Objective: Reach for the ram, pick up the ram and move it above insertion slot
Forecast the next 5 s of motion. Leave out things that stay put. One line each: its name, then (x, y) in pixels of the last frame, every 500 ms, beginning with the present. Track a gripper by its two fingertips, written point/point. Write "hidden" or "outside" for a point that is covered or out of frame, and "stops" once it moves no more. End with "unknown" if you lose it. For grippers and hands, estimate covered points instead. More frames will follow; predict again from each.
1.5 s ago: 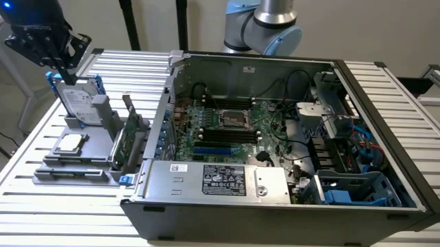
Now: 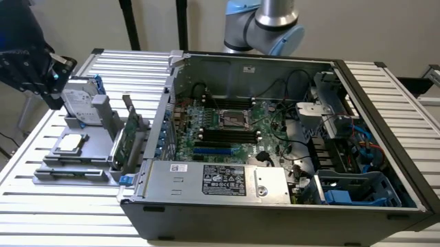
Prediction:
gripper: (61, 106)/(61, 106) (56, 116)/(55, 116) (51, 123)/(51, 123) (51, 123)/(51, 123) stops

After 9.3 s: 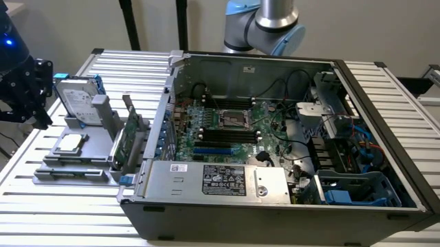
gripper: (46, 126)/(46, 127) (50, 122)/(42, 131) (54, 124)/(44, 136) (56, 128)/(46, 139) (58, 131)/(49, 143) (58, 134)/(49, 146) (57, 137)/(48, 149) (57, 141)/(49, 153) (58, 144)/(51, 156) (59, 147)/(53, 158) (61, 149)/(55, 161)

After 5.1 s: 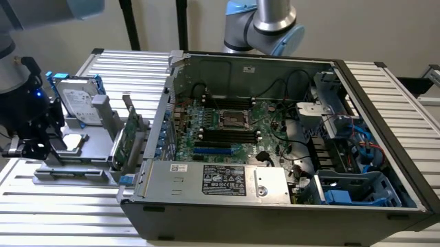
gripper: (62, 150)/(56, 162) (63, 153)/(58, 165) (65, 156)/(60, 168) (66, 159)/(61, 171) (68, 162)/(63, 174) (69, 164)/(65, 176) (71, 167)/(66, 178) (72, 169)/(68, 180) stops

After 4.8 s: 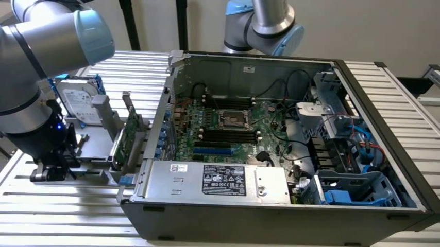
green RAM stick: (70, 174) (70, 174) (71, 172) (71, 172) (71, 172) (71, 172) (70, 170) (69, 168) (65, 164) (61, 158) (61, 151)
gripper: (75, 170)/(71, 181) (75, 168)/(71, 179) (74, 172)/(73, 176) (74, 173)/(73, 175) (74, 173)/(73, 175) (74, 173)/(74, 174) (74, 171)/(73, 173) (73, 170)/(72, 171) (70, 166)/(69, 168) (65, 160)/(65, 162) (62, 154)/(61, 155)

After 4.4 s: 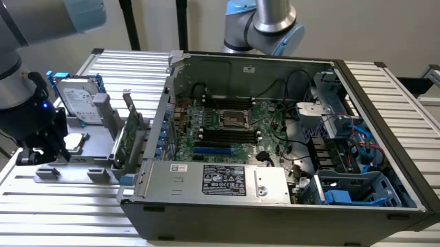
green RAM stick: (61, 159) (61, 153) (61, 146) (62, 139) (67, 132) (74, 124) (82, 117) (91, 111) (103, 107) (116, 104) (131, 104)
gripper: (66, 161)/(66, 163) (62, 155)/(62, 157) (61, 148)/(60, 150) (64, 141)/(63, 143) (70, 133)/(70, 135) (80, 125)/(79, 127) (90, 118)/(90, 120) (102, 111)/(101, 113) (114, 106)/(113, 108) (127, 104)/(127, 105) (142, 103)/(142, 105)

